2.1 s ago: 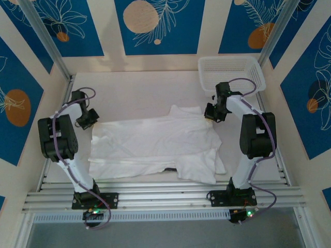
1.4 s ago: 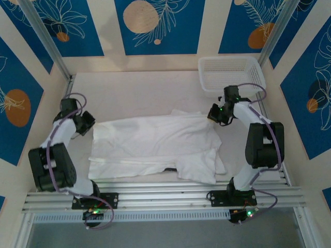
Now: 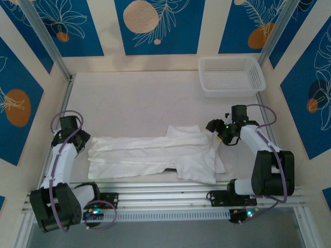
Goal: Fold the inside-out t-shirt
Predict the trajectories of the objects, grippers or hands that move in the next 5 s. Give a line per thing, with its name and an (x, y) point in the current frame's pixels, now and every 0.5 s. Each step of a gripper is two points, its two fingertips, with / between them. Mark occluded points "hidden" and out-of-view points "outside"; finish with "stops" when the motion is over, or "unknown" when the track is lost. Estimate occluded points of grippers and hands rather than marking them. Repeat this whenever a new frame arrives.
robot's left gripper: (79, 144)/(84, 137) (117, 132)/(126, 129) (116, 133)/(126, 130) (116, 134)/(128, 130) (119, 133)/(131, 130) (119, 134)/(130, 131) (118, 134)/(130, 130) (118, 134)/(129, 130) (118, 134)/(130, 131) (117, 146)/(117, 146) (120, 151)/(120, 151)
robot's right gripper: (207, 129)/(216, 136) (191, 122)/(203, 126) (193, 119)/(193, 120) (198, 154)/(205, 156) (208, 163)/(217, 171) (211, 169)/(218, 180) (208, 175)/(216, 184) (209, 179)/(210, 180) (206, 144)/(207, 146) (213, 132)/(214, 132) (203, 151)/(203, 151)

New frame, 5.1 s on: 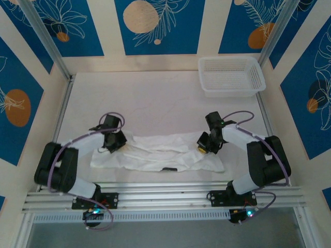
white t-shirt: (158, 152) (160, 132) (144, 131) (144, 131) (144, 131) (144, 131) (145, 132) (146, 131) (142, 111) (141, 108) (140, 105)
robot's left gripper: (122, 145)/(122, 145) (136, 100)/(136, 100) (140, 87)/(141, 87) (117, 94)/(122, 91) (120, 157)/(126, 153) (124, 170)/(132, 165) (131, 168)/(131, 168) (132, 168)/(132, 168) (122, 118)/(122, 118) (119, 88)/(120, 88) (111, 86)/(116, 79)
robot's right gripper: (201, 149)/(201, 150) (183, 149)/(183, 149) (148, 158)/(148, 158) (167, 144)/(172, 146) (168, 161)/(174, 163) (164, 163)/(167, 164) (166, 163)/(167, 163) (171, 164)/(172, 164) (161, 104)/(161, 104) (152, 80)/(157, 82) (164, 76)/(174, 81)

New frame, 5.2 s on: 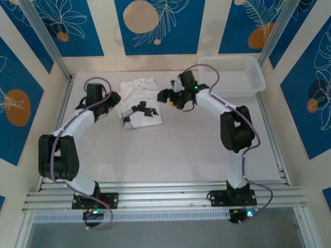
white t-shirt: (140, 103) (141, 103) (149, 135) (151, 143) stops
robot's left gripper: (112, 104)/(119, 98) (131, 121)/(132, 121) (135, 155)/(142, 152) (125, 145)/(135, 140) (128, 137)/(135, 134) (131, 133)/(131, 133) (127, 120)/(128, 118) (115, 115)/(122, 109) (122, 127)/(132, 123) (128, 121)/(137, 117) (134, 118)/(138, 116)
robot's right gripper: (158, 100)/(169, 104) (160, 118)/(161, 118) (173, 152)/(177, 153) (169, 132)/(175, 135) (164, 131)/(167, 132) (164, 125)/(164, 125) (158, 105)/(162, 107) (165, 104)/(175, 108) (160, 111)/(169, 112) (158, 115)/(165, 115) (159, 116)/(162, 116)

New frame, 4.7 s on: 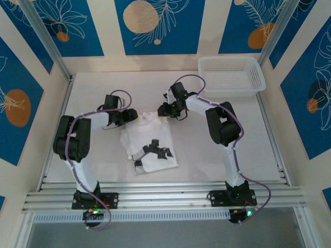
white t-shirt: (149, 142) (150, 142) (150, 142) (150, 139) (150, 126) (146, 100) (144, 118) (144, 131) stops
robot's left gripper: (129, 120)/(137, 116) (140, 118)/(144, 117) (140, 116)/(143, 115) (134, 111)/(135, 110) (133, 106)/(134, 105) (123, 64)/(124, 64) (133, 136)/(133, 136) (125, 122)/(126, 122) (121, 122)/(127, 120) (118, 106)/(130, 103) (126, 135)/(136, 131)
robot's right gripper: (158, 115)/(163, 116) (159, 116)/(163, 116) (160, 116)/(164, 116) (163, 112)/(164, 113) (163, 105)/(164, 105) (164, 60)/(165, 60) (166, 134)/(167, 134) (157, 111)/(157, 111) (155, 114)/(163, 116) (166, 108)/(175, 110) (153, 123)/(161, 126)

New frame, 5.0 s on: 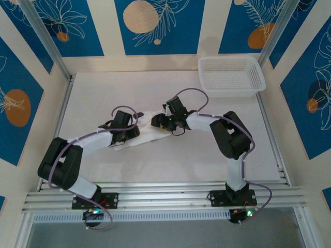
white t-shirt: (143, 130) (143, 129) (111, 121) (102, 110) (99, 99) (95, 88) (92, 82) stops
robot's left gripper: (126, 135)/(135, 131) (119, 110)/(133, 107) (107, 132)/(124, 128) (100, 133)/(108, 125) (107, 118)/(111, 112) (98, 96)/(102, 91) (94, 88)/(100, 81) (94, 92)/(102, 83) (109, 120)/(127, 118) (97, 120)/(116, 118) (96, 120)/(114, 120)
robot's right gripper: (153, 123)/(161, 126) (163, 122)/(173, 128) (130, 126)/(135, 129) (154, 115)/(164, 120) (178, 121)/(188, 128) (183, 117)/(193, 124) (186, 115)/(197, 122) (216, 115)/(229, 124) (221, 119)/(237, 124) (211, 116)/(228, 118) (211, 116)/(228, 117)

